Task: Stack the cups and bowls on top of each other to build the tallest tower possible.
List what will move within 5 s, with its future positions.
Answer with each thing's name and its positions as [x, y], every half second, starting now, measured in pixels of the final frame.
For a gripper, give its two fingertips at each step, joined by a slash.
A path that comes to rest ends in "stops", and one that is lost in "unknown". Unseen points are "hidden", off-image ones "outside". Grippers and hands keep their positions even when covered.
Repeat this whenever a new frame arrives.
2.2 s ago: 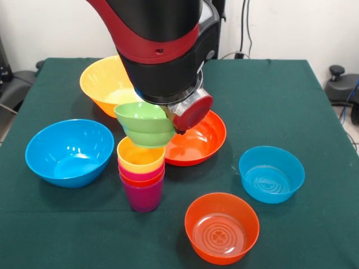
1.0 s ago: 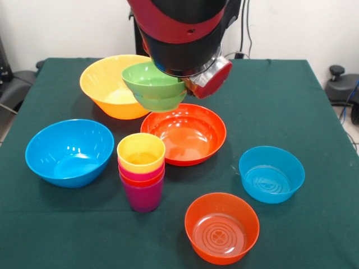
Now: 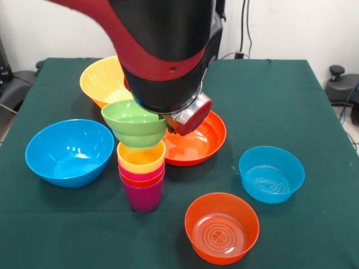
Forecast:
green bowl: [135, 123] [136, 135] [139, 145] [140, 146] [140, 146] [140, 146] [138, 143] [140, 136] [140, 133] [134, 131] [130, 131]
gripper: [169, 129]/[169, 129] [168, 142]/[168, 142] [171, 152]/[171, 152] [172, 153]/[172, 153] [172, 153]/[172, 153] [172, 153]/[172, 153] [171, 149]/[171, 149] [173, 141]/[173, 141] [175, 139]/[175, 139] [167, 138]/[167, 138] [159, 137]/[159, 137]

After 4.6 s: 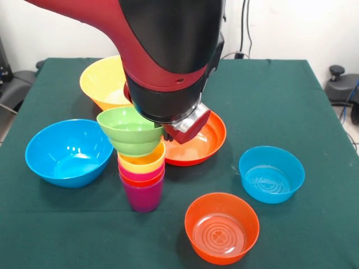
green bowl: [131, 131] [129, 131] [130, 131] [133, 133] [135, 133] [141, 133] [152, 130] [160, 124] [163, 120] [154, 129] [146, 137]
yellow cup: [141, 160] [141, 160] [141, 160] [141, 160] [141, 160] [144, 158] [151, 154] [157, 148] [159, 145] [151, 153] [146, 158]
pink cup: [142, 171] [142, 171] [142, 171] [142, 171] [142, 171] [144, 170] [150, 165] [155, 160] [156, 157] [149, 164] [145, 169]
red-orange cup: [142, 178] [142, 178] [142, 178] [142, 178] [142, 178] [144, 177] [149, 173] [153, 168] [154, 165] [148, 172] [144, 176]
purple cup: [143, 189] [143, 189] [143, 189] [143, 189] [143, 189] [144, 188] [148, 185] [150, 182] [150, 180] [146, 184] [143, 187]
gripper: [164, 137]/[164, 137] [159, 137]/[159, 137] [161, 138]/[161, 138] [165, 140]/[165, 140] [166, 140]/[166, 140] [171, 139]/[171, 139] [182, 139]/[182, 139] [191, 135]/[190, 135] [187, 137]/[187, 137] [180, 145]/[180, 145] [172, 156]/[172, 156]

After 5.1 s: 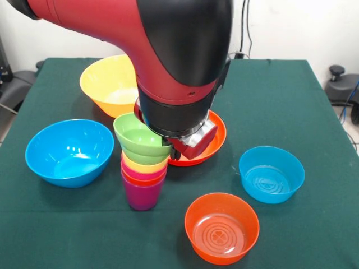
green bowl: [145, 138] [145, 140] [152, 144] [151, 144] [139, 140] [135, 139] [139, 137] [145, 132] [149, 126] [151, 123] [150, 123]
yellow cup: [145, 159] [145, 161] [150, 163] [149, 163] [141, 160] [138, 159] [141, 158] [146, 153] [149, 149] stops
pink cup: [144, 170] [145, 171] [148, 173] [147, 173] [141, 171] [139, 171] [141, 169] [145, 165] [147, 160] stops
red-orange cup: [144, 177] [144, 178] [147, 180] [146, 180] [141, 179] [139, 178] [141, 177] [144, 172] [146, 168] stops
gripper: [171, 156]/[171, 156] [169, 157]/[169, 157] [179, 158]/[179, 158] [181, 157]/[181, 157] [168, 151]/[168, 151] [161, 150]/[161, 150] [168, 148]/[168, 148] [175, 141]/[175, 141] [176, 137]/[176, 137] stops

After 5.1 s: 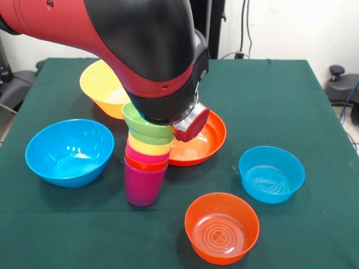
green bowl: [150, 123] [150, 123] [138, 130] [136, 137] stops
yellow cup: [149, 147] [149, 147] [139, 153] [136, 159] stops
pink cup: [148, 158] [147, 158] [139, 164] [136, 170] stops
red-orange cup: [146, 166] [146, 166] [139, 172] [136, 178] stops
purple cup: [144, 181] [144, 181] [139, 184] [137, 188] stops
gripper: [176, 138]/[176, 138] [175, 138]/[175, 138] [162, 142]/[162, 142] [164, 158]/[144, 144] [164, 160]/[145, 146] [166, 160]/[146, 146] [165, 159]/[145, 145] [160, 146]/[139, 132] [161, 124]/[137, 109] [188, 108]/[160, 96] [226, 120]/[194, 108]

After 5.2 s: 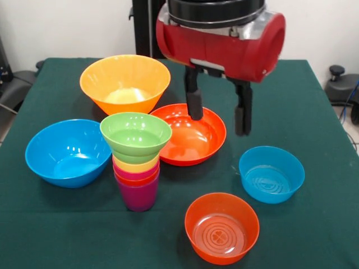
gripper: [237, 135]/[203, 123] [238, 163]/[202, 150] [222, 180]/[190, 166] [222, 184]/[192, 170] [229, 184]/[201, 171] [266, 177]/[236, 165] [284, 172]/[254, 161] [258, 173]/[233, 161] [243, 165]/[222, 153] [239, 163]/[220, 152] [253, 165]/[234, 155]

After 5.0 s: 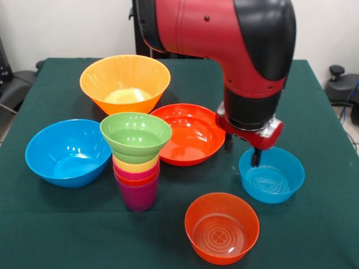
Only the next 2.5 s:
small translucent blue bowl: [271, 174] [271, 174] [271, 174] [272, 170] [271, 167] [276, 175]
gripper: [250, 165]/[231, 154] [267, 161]/[248, 152] [270, 157]/[251, 148] [266, 160]/[248, 151] [260, 167]/[243, 158] [258, 169]/[244, 161]

